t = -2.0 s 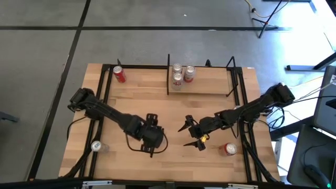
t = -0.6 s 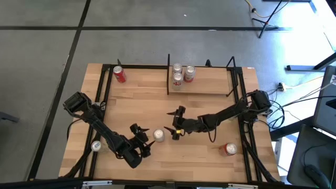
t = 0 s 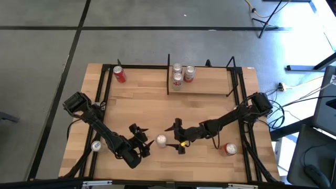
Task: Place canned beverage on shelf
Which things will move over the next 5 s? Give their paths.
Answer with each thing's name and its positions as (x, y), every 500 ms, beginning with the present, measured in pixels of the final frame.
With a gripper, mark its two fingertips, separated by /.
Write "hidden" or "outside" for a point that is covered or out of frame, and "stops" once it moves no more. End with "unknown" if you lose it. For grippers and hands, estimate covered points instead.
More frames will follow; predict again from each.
red soda can: (161, 141) (162, 141) (161, 139) (161, 139) (162, 136) (175, 114) (188, 92) (191, 87) (190, 85) stops
robot's left gripper: (149, 130)/(154, 140) (149, 131)/(154, 141) (149, 131)/(154, 141) (149, 131)/(154, 142) (146, 134)/(150, 146) (141, 133)/(144, 145) (142, 126)/(143, 138) stops
robot's right gripper: (165, 144)/(164, 131) (161, 148)/(160, 134) (159, 145)/(159, 132) (157, 146)/(157, 133) (159, 140)/(158, 131) (171, 119)/(172, 109) (185, 94)/(185, 85) (188, 86)/(188, 78) (187, 85)/(188, 76) stops

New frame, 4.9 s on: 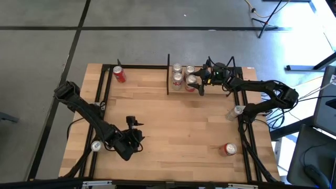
robot's left gripper: (144, 125)/(145, 137) (144, 125)/(145, 137) (144, 125)/(145, 137) (145, 126)/(146, 138) (149, 123)/(150, 136) (123, 125)/(128, 137) (98, 139)/(107, 148) (91, 142)/(101, 150) (91, 142)/(101, 150) (91, 143)/(101, 151) (95, 144)/(104, 153)
robot's right gripper: (187, 83)/(189, 75) (187, 83)/(190, 74) (187, 83)/(190, 73) (191, 79)/(194, 68) (187, 106)/(185, 92) (187, 130)/(182, 116) (189, 151)/(182, 136) (195, 166)/(186, 151) (192, 165)/(184, 150) stops

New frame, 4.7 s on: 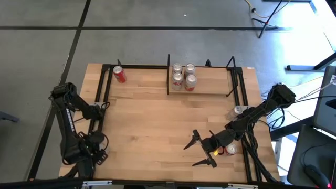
robot's left gripper: (92, 144)/(101, 152) (92, 144)/(102, 152) (93, 143)/(103, 151) (97, 144)/(104, 152) (116, 148)/(119, 155) (151, 138)/(149, 146) (157, 137)/(153, 144) (160, 142)/(154, 148) (162, 142)/(155, 150) (154, 141)/(149, 154) (142, 143)/(145, 156)
robot's right gripper: (191, 165)/(184, 150) (191, 165)/(184, 150) (191, 165)/(184, 150) (191, 164)/(184, 149) (189, 161)/(184, 145) (194, 162)/(188, 147) (195, 163)/(189, 147) (189, 150)/(185, 136) (188, 149)/(184, 134) (187, 148)/(184, 134) (185, 148)/(182, 134)

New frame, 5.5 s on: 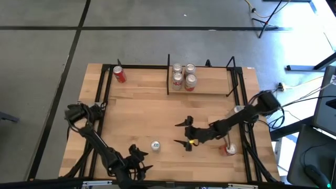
slim blue and silver can: (155, 146) (155, 146) (155, 146) (155, 149) (152, 152) (152, 152) (151, 152) (151, 151) (157, 146) (180, 118) (203, 85)
robot's left gripper: (149, 155)/(153, 165) (157, 160)/(159, 172) (157, 156)/(160, 169) (152, 153)/(156, 164) (150, 148)/(154, 159) (149, 148)/(154, 159) (150, 148)/(154, 158) (150, 147)/(154, 158) (147, 149)/(151, 160) (144, 140)/(148, 151) (142, 126)/(145, 137)
robot's right gripper: (173, 140)/(175, 126) (160, 133)/(163, 120) (155, 138)/(156, 125) (157, 145)/(158, 132) (157, 153)/(157, 139) (156, 159)/(153, 144) (150, 158)/(148, 144) (149, 155)/(148, 146) (154, 151)/(153, 142) (177, 120)/(178, 112) (201, 84)/(205, 77)

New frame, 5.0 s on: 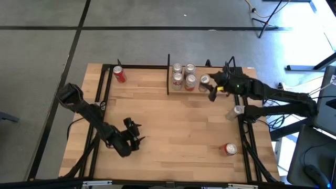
slim blue and silver can: (204, 83) (205, 72) (203, 73) stops
robot's left gripper: (142, 126)/(145, 137) (145, 121)/(147, 132) (147, 116)/(149, 126) (147, 116)/(149, 126) (147, 116)/(149, 127) (149, 117)/(151, 127) (148, 122)/(150, 133) stops
robot's right gripper: (201, 83)/(205, 76) (203, 69)/(207, 64) (201, 70)/(204, 65) (198, 72)/(202, 66) (202, 71)/(208, 64) (213, 89)/(219, 81) (228, 100)/(236, 94) (232, 108)/(240, 102) (232, 111)/(241, 105) (231, 115)/(239, 109) (228, 114)/(233, 109)

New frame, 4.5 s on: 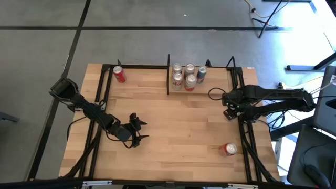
silver soda can: hidden hidden (204, 117) (192, 124) hidden hidden hidden (185, 127) (185, 127) (183, 129) (182, 130)
robot's left gripper: (148, 125)/(149, 135) (148, 125)/(149, 135) (148, 125)/(149, 135) (148, 125)/(149, 135) (148, 125)/(149, 135) (148, 125)/(149, 135) (151, 126)/(152, 136) (169, 137)/(169, 148) (181, 139)/(181, 150) (178, 131)/(180, 141) (177, 129)/(179, 139)
robot's right gripper: (231, 115)/(239, 109) (228, 114)/(233, 109) (208, 117)/(211, 111) (191, 132)/(190, 125) (188, 130)/(191, 122) (186, 130)/(190, 121) (193, 129)/(197, 118) (200, 117)/(206, 108) (189, 116)/(195, 107) (185, 126)/(189, 116) (186, 130)/(189, 120)

